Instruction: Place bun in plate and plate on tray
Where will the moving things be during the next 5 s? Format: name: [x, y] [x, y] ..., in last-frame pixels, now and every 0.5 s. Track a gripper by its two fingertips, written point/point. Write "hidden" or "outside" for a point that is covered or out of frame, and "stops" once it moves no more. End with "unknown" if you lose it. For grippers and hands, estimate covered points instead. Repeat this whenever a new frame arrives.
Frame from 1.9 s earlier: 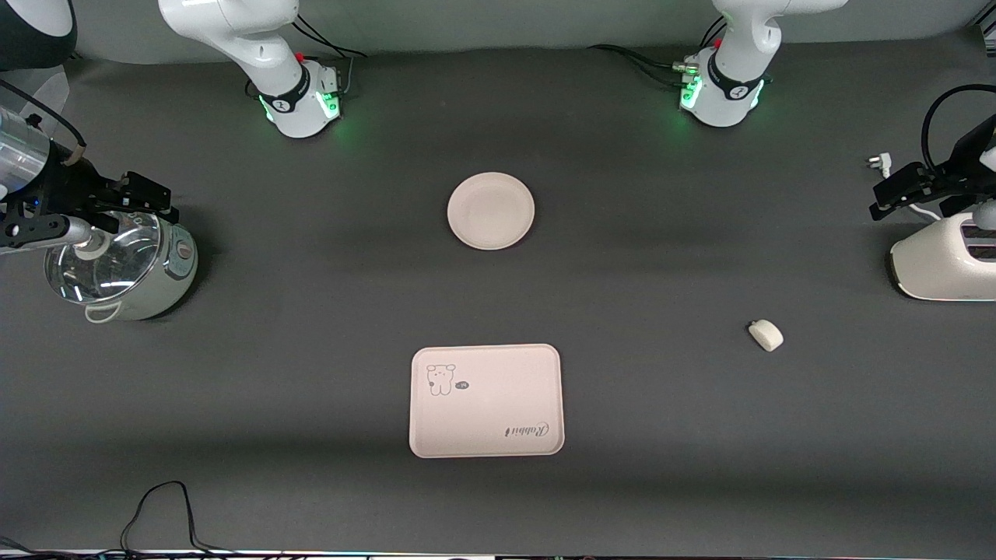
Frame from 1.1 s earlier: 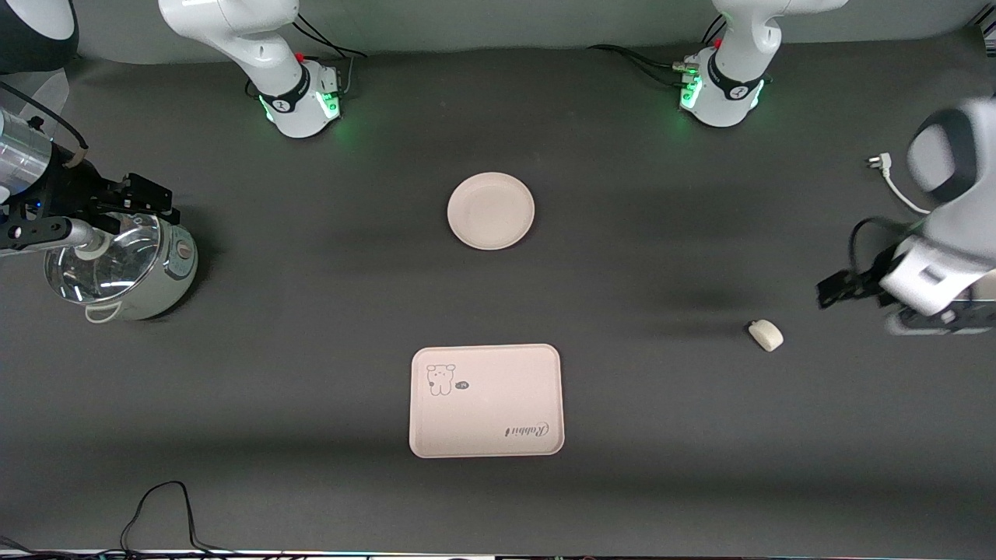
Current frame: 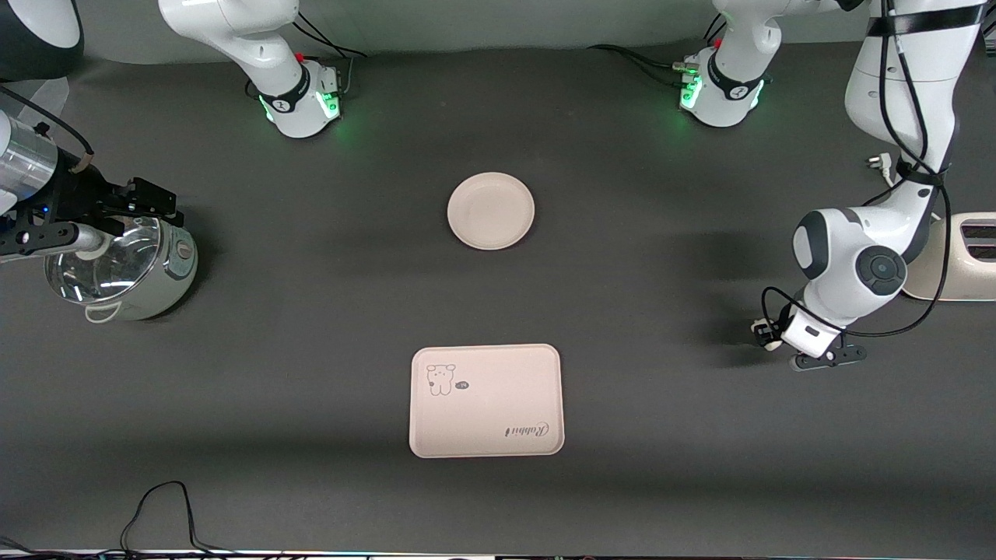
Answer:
small white bun: [766, 334] [693, 306] hidden [515, 202] stops
robot's left gripper: [760, 343]/[778, 340] [705, 320]/[708, 319] [540, 239]/[543, 237] [491, 203]/[504, 199] [482, 219]/[521, 206] [637, 296]/[693, 286] [817, 312]/[883, 308] [839, 279]/[907, 274] [855, 259]/[921, 253] stops
robot's right gripper: [126, 231]/[180, 222] [130, 234]/[183, 226] [136, 240]/[190, 231] [146, 242]/[199, 232] [146, 242]/[200, 232] [162, 243]/[214, 233] [245, 247]/[294, 236] [335, 234]/[380, 221] [382, 233]/[424, 223] [414, 229]/[454, 223] [427, 225]/[465, 222]

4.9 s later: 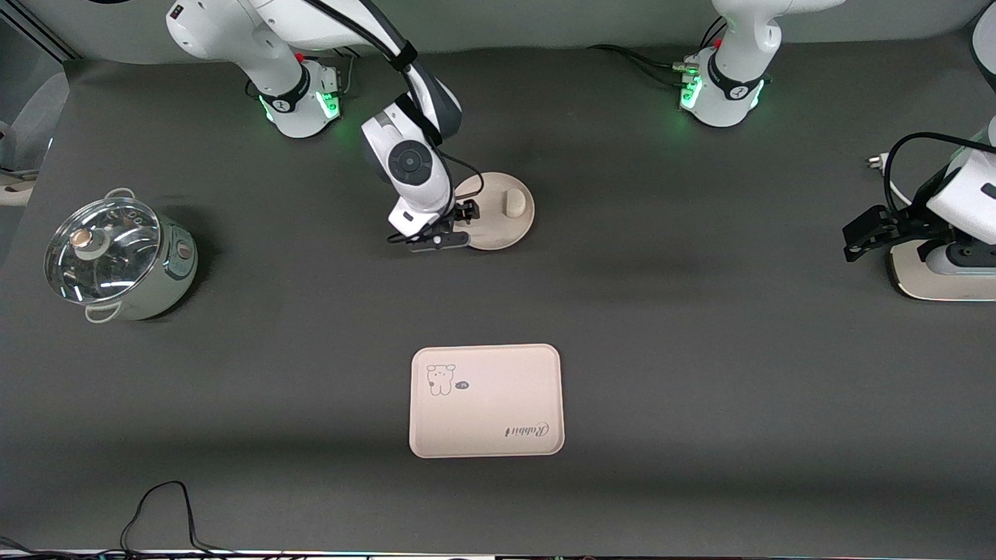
small white bun: [515, 202] [516, 202] [517, 202] [519, 209] [519, 208] [501, 198] [493, 255] [494, 331] [498, 397] [505, 402] [513, 406]
round beige plate: [490, 210] [493, 210] [493, 210] [498, 215] [495, 210] [473, 200] [461, 258] [462, 332] [467, 396] [475, 400] [483, 403]
robot's right gripper: [428, 224]/[466, 220] [439, 221]/[464, 221] [447, 218]/[467, 218] [456, 217]/[460, 217] [457, 207]/[459, 207] [429, 195]/[431, 195] [409, 244]/[411, 244] [419, 353]/[421, 354] [424, 378]/[426, 379] [442, 384]/[444, 384] [444, 388]/[446, 388]

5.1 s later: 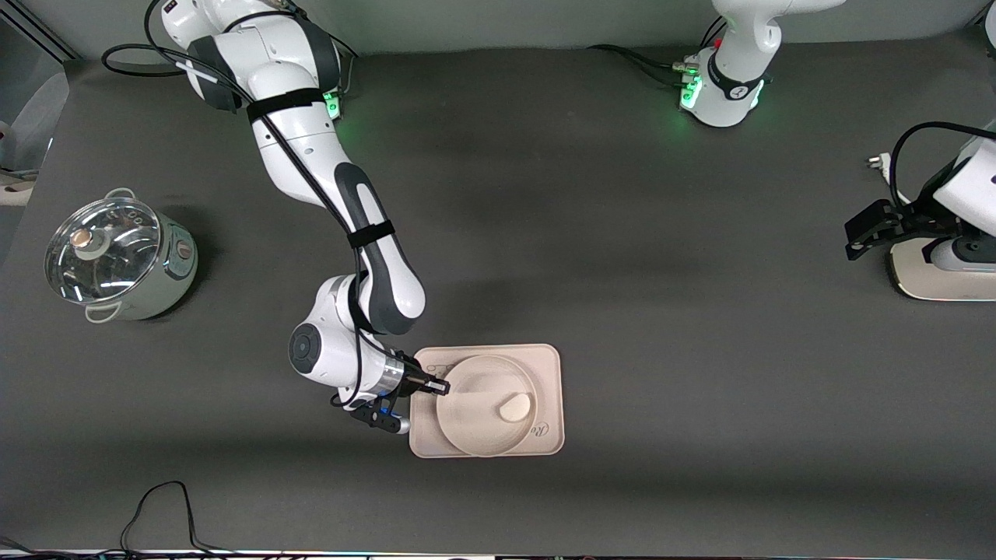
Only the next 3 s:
robot's right gripper: [444, 388]/[446, 388] [429, 389]/[455, 397] [382, 370]/[421, 375] [287, 315]/[333, 315] [179, 276]/[230, 271] [151, 235]/[205, 228] [146, 230]/[200, 224]

